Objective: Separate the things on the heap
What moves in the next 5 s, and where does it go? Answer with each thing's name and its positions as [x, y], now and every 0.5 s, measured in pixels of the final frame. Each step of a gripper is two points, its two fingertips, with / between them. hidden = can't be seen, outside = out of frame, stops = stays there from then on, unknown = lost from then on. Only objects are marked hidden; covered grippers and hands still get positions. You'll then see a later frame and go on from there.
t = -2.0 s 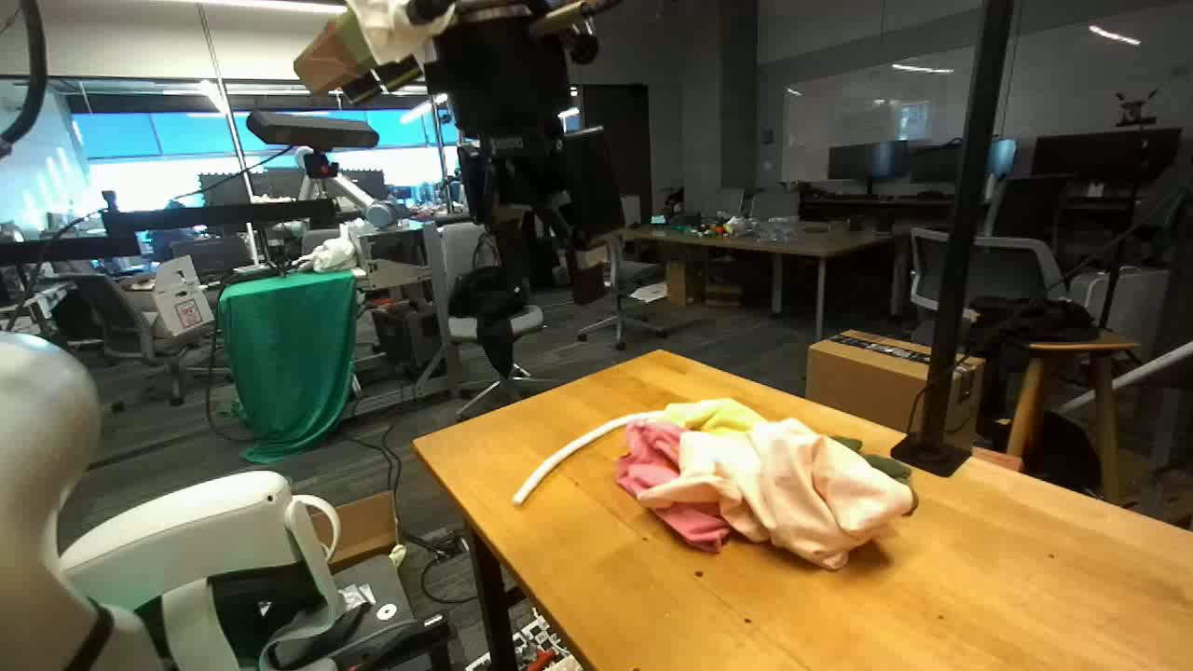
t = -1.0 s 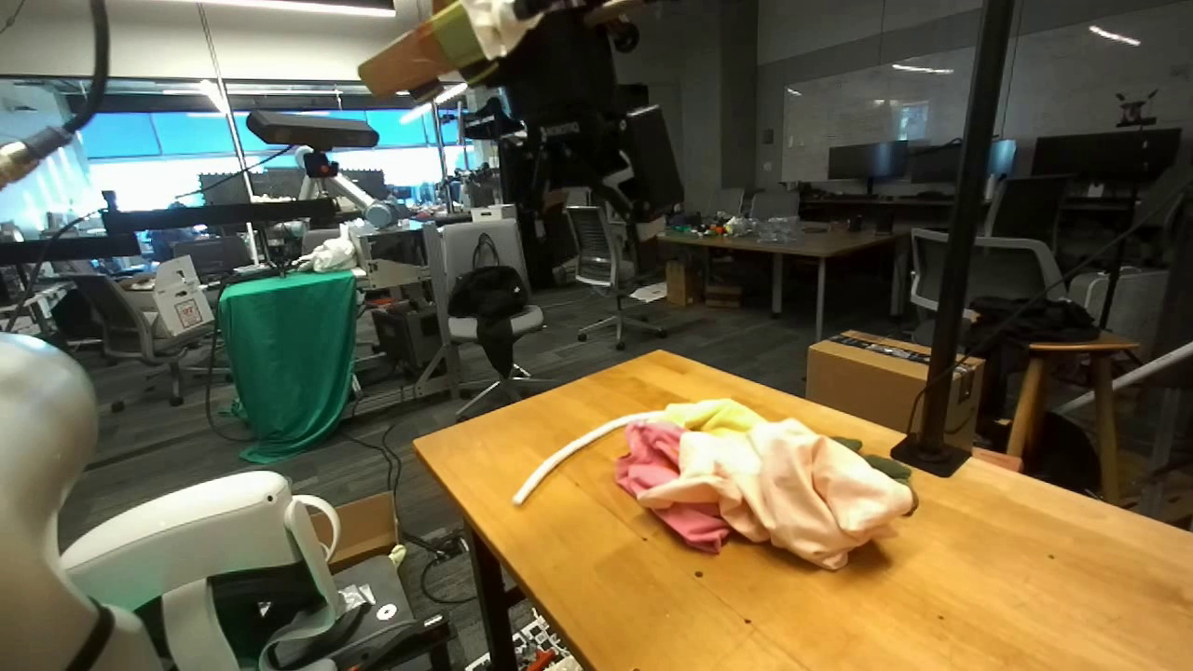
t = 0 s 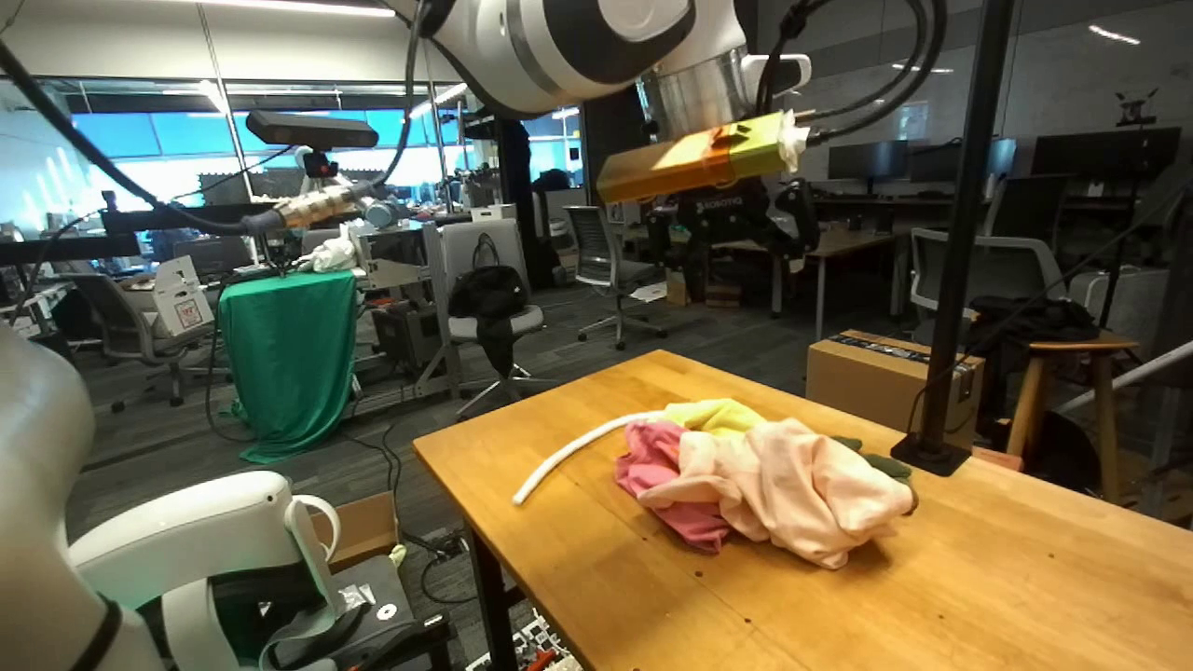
peach cloth: [787, 488] [787, 488] [787, 488] [786, 490] [785, 495] [780, 497] [781, 498] [799, 477] [833, 450] [931, 424] [1029, 399]
gripper: [791, 292]/[703, 299] [811, 343]/[727, 352] [808, 390]/[728, 394] [803, 434]/[725, 433] [802, 470]/[726, 465] [792, 484]/[736, 480] [778, 483]/[764, 483] [797, 479]/[791, 479] [845, 362]/[839, 363] [906, 218]/[900, 220] [998, 77]/[991, 83]

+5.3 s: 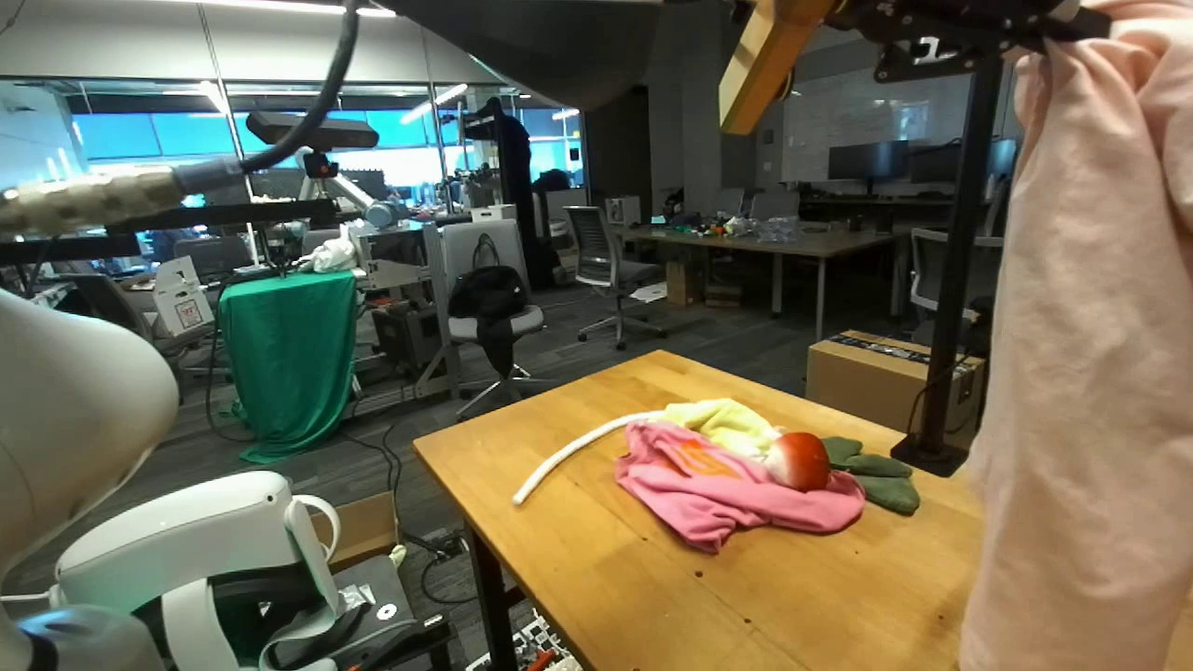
peach cloth: [1094, 382] [1112, 477] [1128, 559] hidden hidden hidden hidden hidden hidden hidden hidden
gripper: [1103, 37]/[1093, 44] outside outside outside outside/[1151, 318] [960, 344]/[862, 349] [784, 380]/[713, 368] [720, 385]/[653, 374] [737, 387]/[665, 388] [765, 365]/[696, 370] [790, 379]/[722, 382]

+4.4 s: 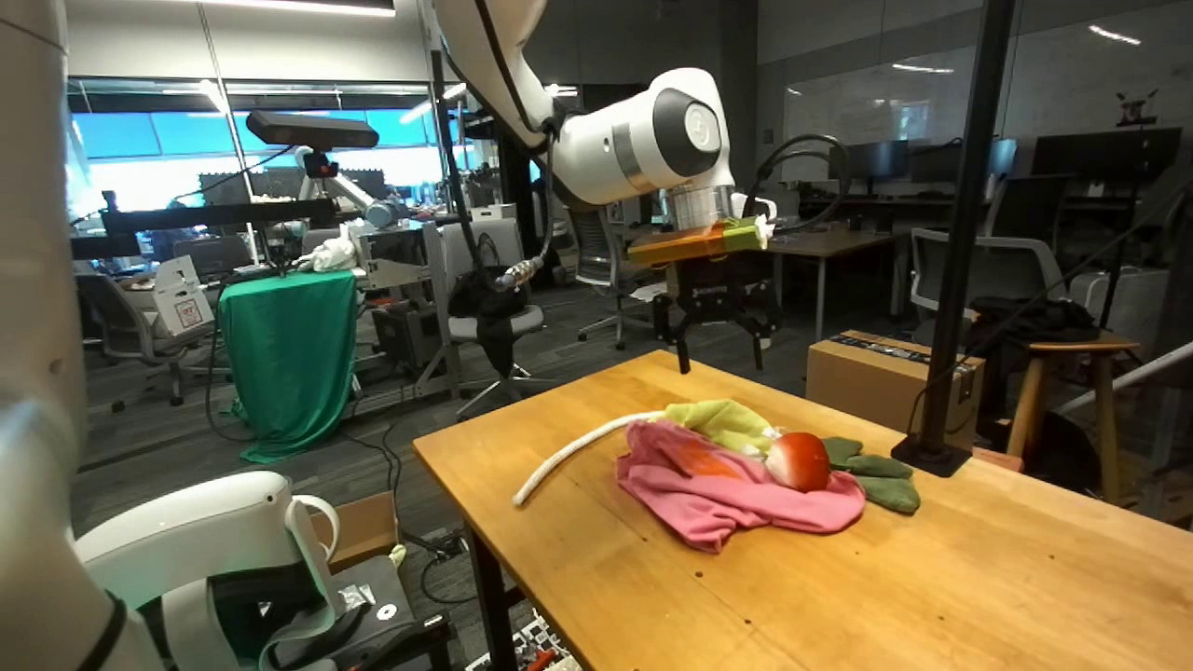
red plush radish with green leaves: [833, 468] [833, 468] [833, 468] [833, 468] [837, 469] [842, 470] [846, 472] [872, 452] [898, 432] [993, 389] [1086, 394]
gripper: [760, 367]/[691, 372] [786, 374]/[718, 378] [806, 406]/[738, 405] [817, 442]/[748, 436] [814, 454]/[746, 446] [835, 457]/[766, 451] [837, 472]/[786, 468] [829, 462]/[815, 461] [876, 409]/[865, 410] [969, 362]/[956, 366] [1056, 376]/[1041, 380]

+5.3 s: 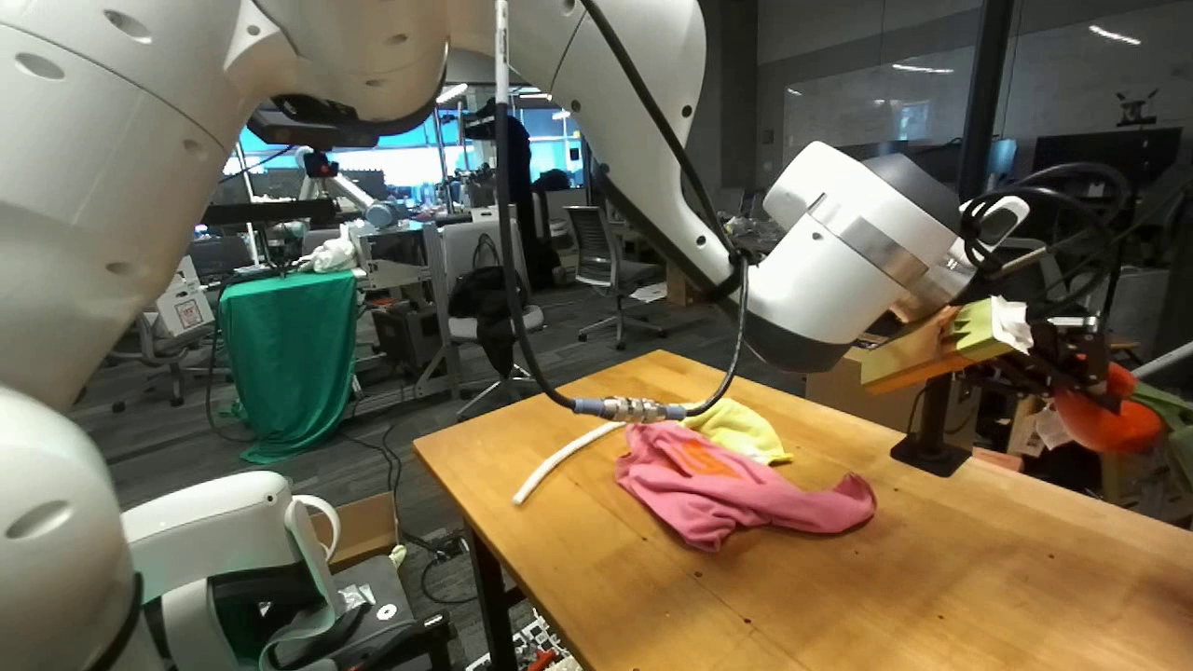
red plush radish with green leaves: [1133, 414] [1150, 482] [1167, 550] [1156, 613] stops
gripper: [1110, 408]/[1093, 411] [1160, 451]/[1141, 453] outside/[1114, 473] [1182, 462]/[1071, 478] [1022, 461]/[931, 468] [850, 464]/[774, 457] [774, 454]/[703, 439] [720, 442]/[654, 425] [703, 444]/[637, 429] [710, 457]/[646, 447] [706, 475]/[642, 469]

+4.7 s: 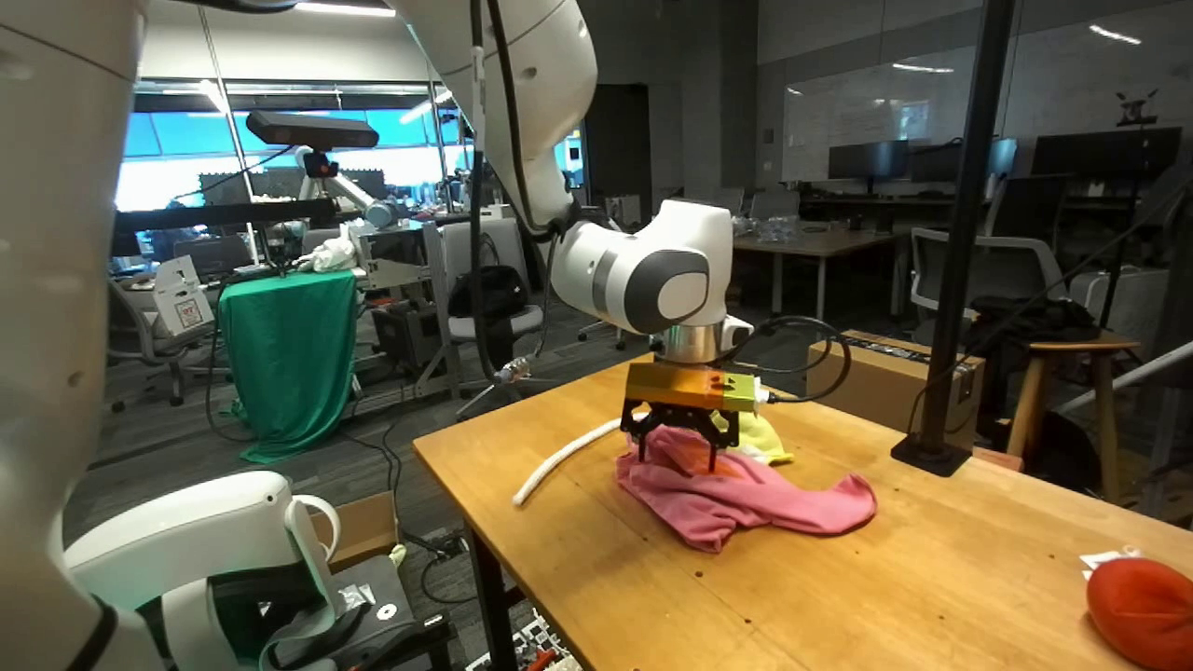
pink cloth with orange print: [729, 488] [729, 492] [730, 490] [731, 487] [736, 488] [763, 513] [784, 538] [768, 564] [751, 589] [700, 584] [661, 574]
gripper: [708, 466]/[645, 458] [707, 478]/[643, 473] [732, 481]/[667, 484] [728, 487]/[681, 491] [711, 479]/[700, 480] [731, 481]/[724, 481] [761, 502]/[753, 503] [761, 527]/[753, 527] [713, 538]/[705, 536] [666, 533]/[660, 530] [619, 520]/[613, 517]

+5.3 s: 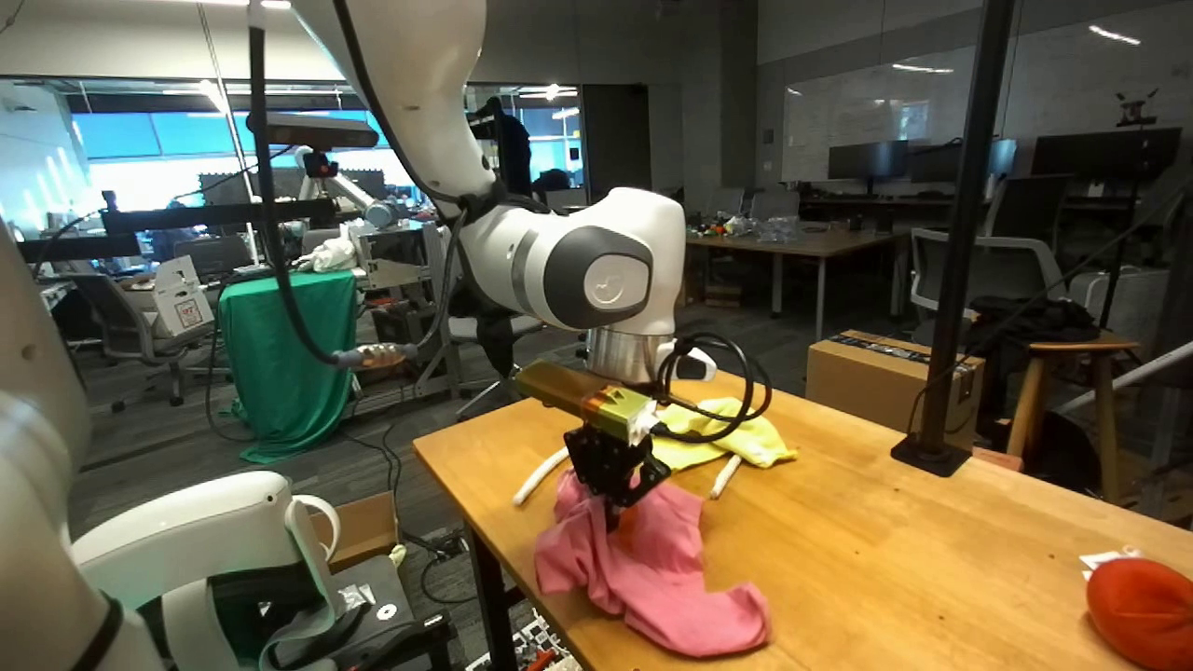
yellow cloth: [714, 432] [714, 432] [714, 432] [714, 432] [714, 432] [714, 432] [714, 432] [714, 432] [724, 434] [739, 436] [749, 438]
white rope: [621, 429] [621, 429] [621, 429] [621, 429] [621, 429] [621, 429] [621, 429] [621, 429] [628, 429] [640, 430] [649, 431]
gripper: [609, 527]/[603, 524] [605, 537]/[593, 530] [630, 535]/[581, 509] [663, 494]/[594, 480] [676, 431]/[614, 431] [683, 390]/[628, 396] [696, 390]/[644, 402] [713, 394]/[663, 410] [735, 395]/[685, 413] [739, 408]/[701, 422] [726, 416]/[718, 419]

